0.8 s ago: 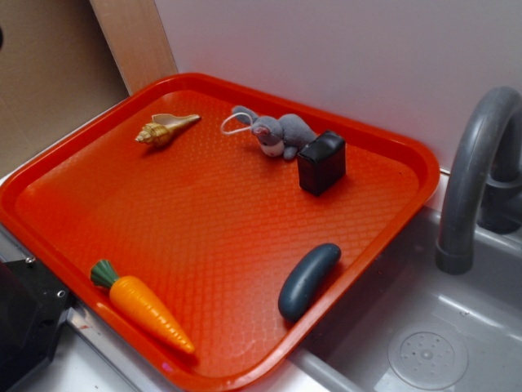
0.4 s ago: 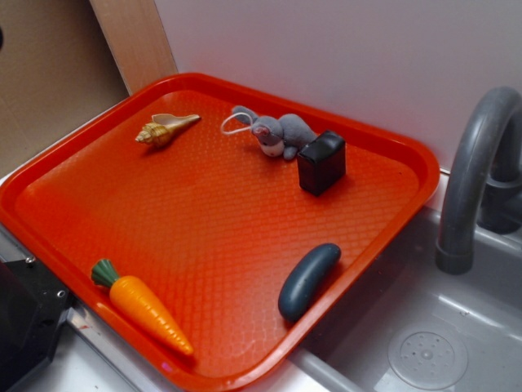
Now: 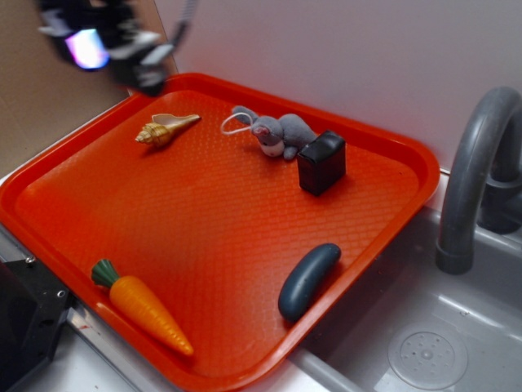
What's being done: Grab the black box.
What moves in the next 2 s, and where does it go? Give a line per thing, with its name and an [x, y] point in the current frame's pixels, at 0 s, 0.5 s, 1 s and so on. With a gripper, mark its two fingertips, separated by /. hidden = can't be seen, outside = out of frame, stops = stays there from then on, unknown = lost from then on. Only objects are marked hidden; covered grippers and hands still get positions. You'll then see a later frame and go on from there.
robot's right gripper: [99, 66]/[144, 84] [231, 84]/[288, 100] [281, 127]/[336, 143] [327, 153]/[367, 167] [317, 140]/[347, 149]

